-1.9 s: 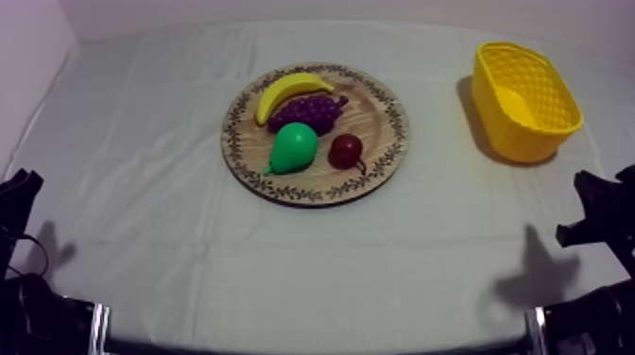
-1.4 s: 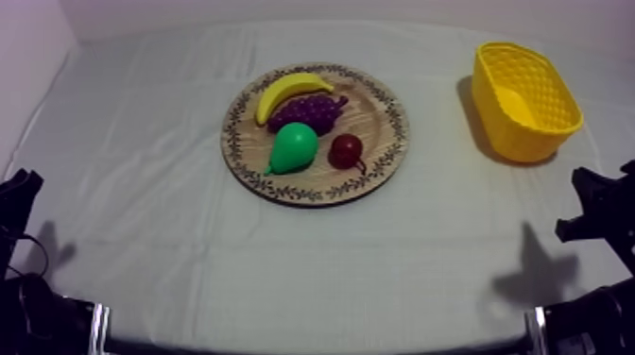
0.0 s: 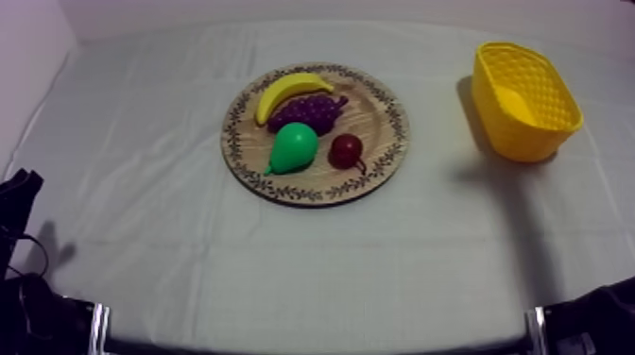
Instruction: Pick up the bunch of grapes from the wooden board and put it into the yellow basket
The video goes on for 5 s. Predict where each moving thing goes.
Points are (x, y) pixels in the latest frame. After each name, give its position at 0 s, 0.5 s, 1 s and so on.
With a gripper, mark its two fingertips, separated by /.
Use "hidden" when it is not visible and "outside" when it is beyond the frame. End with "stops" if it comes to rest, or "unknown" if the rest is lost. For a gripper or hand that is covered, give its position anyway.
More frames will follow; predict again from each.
robot's right gripper: outside outside outside outside outside outside (320, 9)/(320, 9) (304, 25)/(310, 17) (285, 78)/(325, 14) (285, 87)/(320, 24) (293, 114)/(320, 57)

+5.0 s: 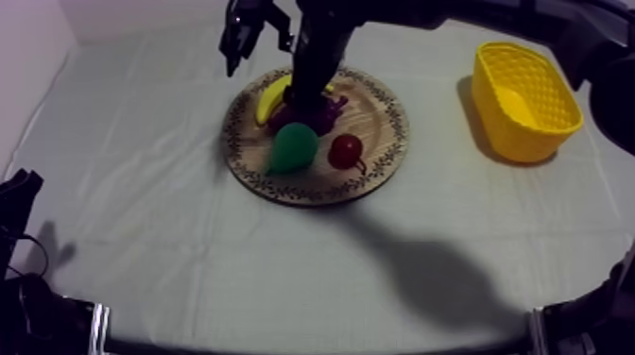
purple grape bunch: (308, 115) (308, 115) (308, 116) (309, 118) (310, 117) (310, 115) (309, 117) (315, 98) (347, 50) (420, 21) (515, 19)
green pear: (293, 149) (293, 149) (295, 160) (288, 160) (288, 159) (292, 159) (288, 161) (278, 155) (272, 150) (277, 157) (277, 157)
robot's right gripper: (293, 114)/(320, 57) (302, 132)/(325, 77) (298, 143)/(319, 90) (290, 147)/(310, 94) (294, 150)/(312, 105) (308, 155)/(325, 112) (309, 155)/(322, 119) (306, 139)/(323, 105) (330, 73)/(356, 39) (405, 42)/(441, 14) (498, 43)/(537, 26)

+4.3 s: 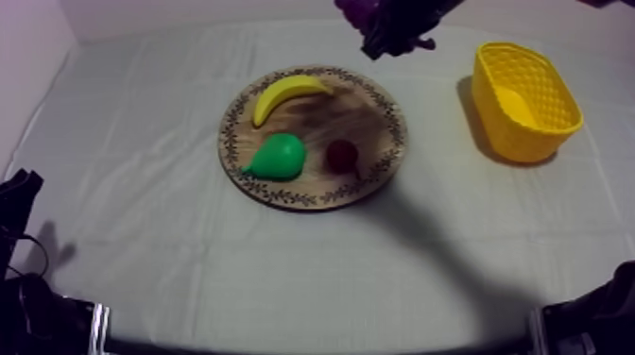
purple grape bunch: (382, 22) (477, 20) (573, 18) (577, 17) (559, 46) (545, 64) (539, 77) (531, 91) (523, 104) (516, 115) (516, 115)
robot's right gripper: (368, 53)/(400, 22) (463, 47)/(501, 25) (543, 12)/(583, 7) (551, 7)/(590, 10) (534, 40)/(571, 42) (520, 63)/(556, 64) (516, 79)/(551, 79) (506, 91)/(550, 89) (506, 90)/(558, 86) (534, 82)/(565, 80) (576, 110)/(589, 110)

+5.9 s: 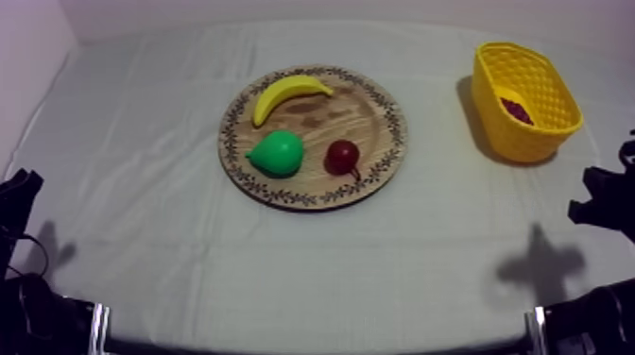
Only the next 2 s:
robot's right gripper: (590, 178)/(590, 178) (585, 187)/(586, 187) (581, 188)/(582, 187) (578, 191)/(579, 190) unknown

